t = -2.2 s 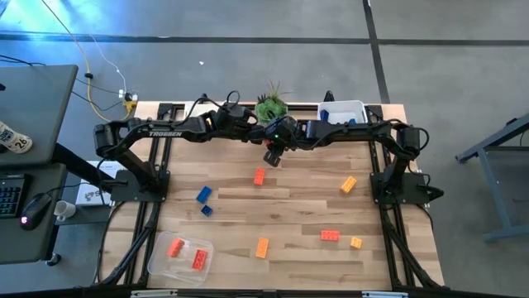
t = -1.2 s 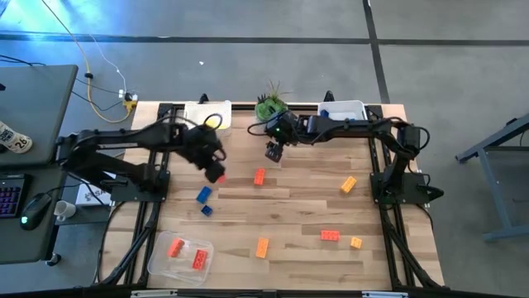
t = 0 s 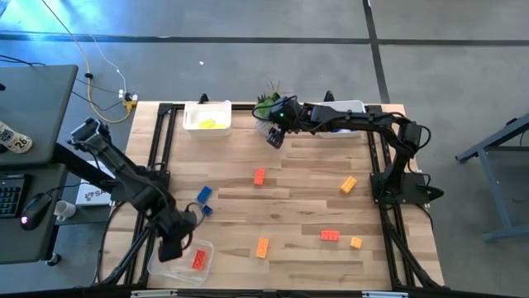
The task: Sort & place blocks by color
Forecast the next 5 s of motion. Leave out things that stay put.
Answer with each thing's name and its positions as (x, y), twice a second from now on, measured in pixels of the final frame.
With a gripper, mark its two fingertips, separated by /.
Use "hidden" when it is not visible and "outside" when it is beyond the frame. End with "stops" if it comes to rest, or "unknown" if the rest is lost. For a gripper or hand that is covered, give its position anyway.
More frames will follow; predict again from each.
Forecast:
long blue block: (204, 195) (204, 195) (204, 195) (204, 195) (204, 195) (204, 195) (200, 194) (199, 194) (199, 194) hidden (248, 132)
robot's left gripper: (173, 246)/(173, 250) (174, 250)/(176, 258) (187, 232)/(192, 240) (198, 186)/(207, 191) (199, 181)/(207, 186) (200, 186)/(207, 191) (198, 190)/(206, 195) (197, 190)/(203, 196) (205, 186)/(207, 188) (233, 158)/(235, 159) (251, 132)/(252, 133)
robot's right gripper: (269, 130)/(276, 119) (270, 129)/(277, 117) (270, 129)/(277, 118) (271, 133)/(276, 121) (271, 132)/(277, 121) (270, 130)/(277, 119) (270, 130)/(277, 119) (270, 128)/(278, 118) (267, 135)/(273, 126) (262, 149)/(266, 139) (252, 148)/(253, 139)

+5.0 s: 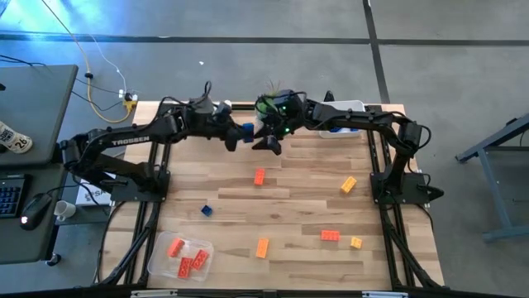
long blue block: (248, 132) (250, 124) (251, 123) (256, 127) (273, 131) hidden hidden hidden hidden hidden (337, 119)
robot's left gripper: (251, 132)/(252, 133) (254, 122)/(254, 124) (254, 121)/(255, 123) (253, 116)/(256, 121) (252, 117)/(256, 124) (252, 117)/(255, 124) (252, 116)/(255, 125) (251, 113)/(255, 121) (250, 113)/(255, 122) (249, 117)/(253, 126) (246, 119)/(250, 129)
robot's right gripper: (252, 148)/(253, 139) (245, 139)/(244, 130) (245, 135)/(244, 132) (248, 137)/(248, 134) (271, 144)/(273, 141) (296, 141)/(298, 138) (323, 135)/(325, 131) (332, 115)/(336, 113) (332, 117)/(336, 116) (326, 122)/(335, 121) (326, 144)/(335, 141)

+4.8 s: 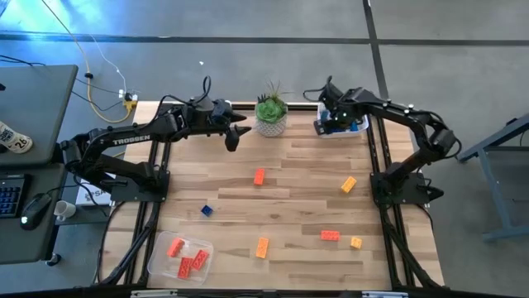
yellow block: (349, 185) hidden hidden hidden hidden (349, 185) hidden hidden hidden hidden (314, 168)
robot's right gripper: (326, 133)/(335, 131) (326, 161)/(335, 155) (335, 179)/(343, 172) (351, 184)/(358, 175) (361, 193)/(371, 187) (350, 181)/(360, 185) (345, 180)/(355, 185) (345, 182)/(354, 188) (343, 186)/(351, 191) (340, 187)/(346, 189) (316, 177)/(322, 177)

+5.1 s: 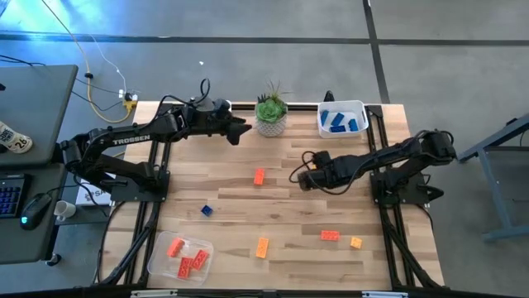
yellow block: (314, 168) (290, 152) (275, 142) (273, 144) (272, 144) (270, 143) (269, 142) (239, 124) hidden (203, 123) hidden
robot's left gripper: (246, 121)/(251, 127) (248, 128)/(253, 129) (251, 141)/(257, 141) (261, 147)/(267, 147) (267, 145)/(273, 144) (269, 144)/(272, 144) (267, 142)/(269, 143) (235, 122)/(238, 123) (213, 116)/(216, 117) (205, 112)/(211, 116) (211, 116)/(218, 121)
robot's right gripper: (312, 174)/(318, 173) (287, 155)/(290, 150) (278, 148)/(280, 143) (275, 150)/(277, 144) (274, 151)/(276, 145) (274, 151)/(276, 145) (273, 153)/(278, 144) (276, 154)/(281, 145) (276, 149)/(282, 141) (286, 161)/(294, 156) (292, 182)/(301, 179)

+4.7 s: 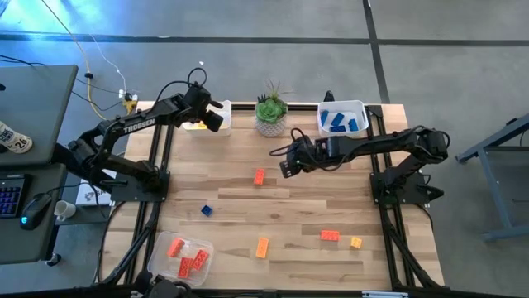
red block: (330, 235) hidden hidden hidden hidden hidden hidden hidden (270, 123) (264, 117) (256, 117)
robot's left gripper: (204, 111)/(211, 116) (214, 118)/(221, 123) (220, 125)/(226, 129) (226, 130)/(233, 134) (229, 135)/(236, 140) (231, 138)/(237, 143) (232, 139)/(238, 143) (243, 136)/(248, 139) (249, 125)/(253, 129) (253, 117)/(256, 122) (254, 117)/(257, 122)
robot's right gripper: (289, 167)/(298, 164) (300, 198)/(308, 193) (318, 225)/(321, 215) (331, 242)/(330, 231) (331, 241)/(331, 230) (332, 240)/(333, 232) (319, 227)/(320, 221) (288, 185)/(291, 180) (271, 135)/(275, 130) (261, 120)/(266, 116) (251, 125)/(255, 122)

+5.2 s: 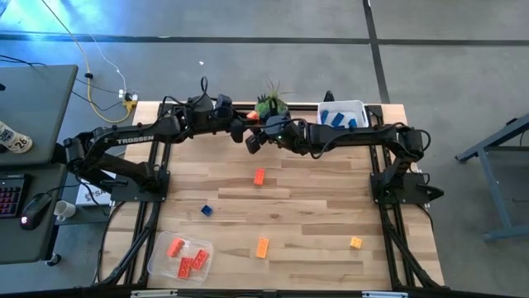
red block: (254, 118) (254, 118) (254, 118) (235, 132) (209, 175) (189, 214) (177, 245) (179, 248) (193, 268) stops
robot's left gripper: (253, 115)/(257, 120) (254, 115)/(256, 117) (254, 117)/(255, 119) (237, 128)/(238, 131) (211, 172)/(212, 174) (192, 210)/(192, 213) (178, 237)/(178, 241) (176, 253)/(176, 259) (172, 254)/(172, 264) (180, 245)/(179, 255) (211, 193)/(214, 200)
robot's right gripper: (249, 126)/(254, 122) (249, 125)/(254, 121) (247, 134)/(257, 125) (252, 144)/(261, 133) (251, 149)/(257, 137) (251, 150)/(257, 138) (251, 150)/(257, 138) (251, 149)/(258, 137) (251, 150)/(257, 137) (251, 163)/(251, 148) (255, 176)/(246, 163)

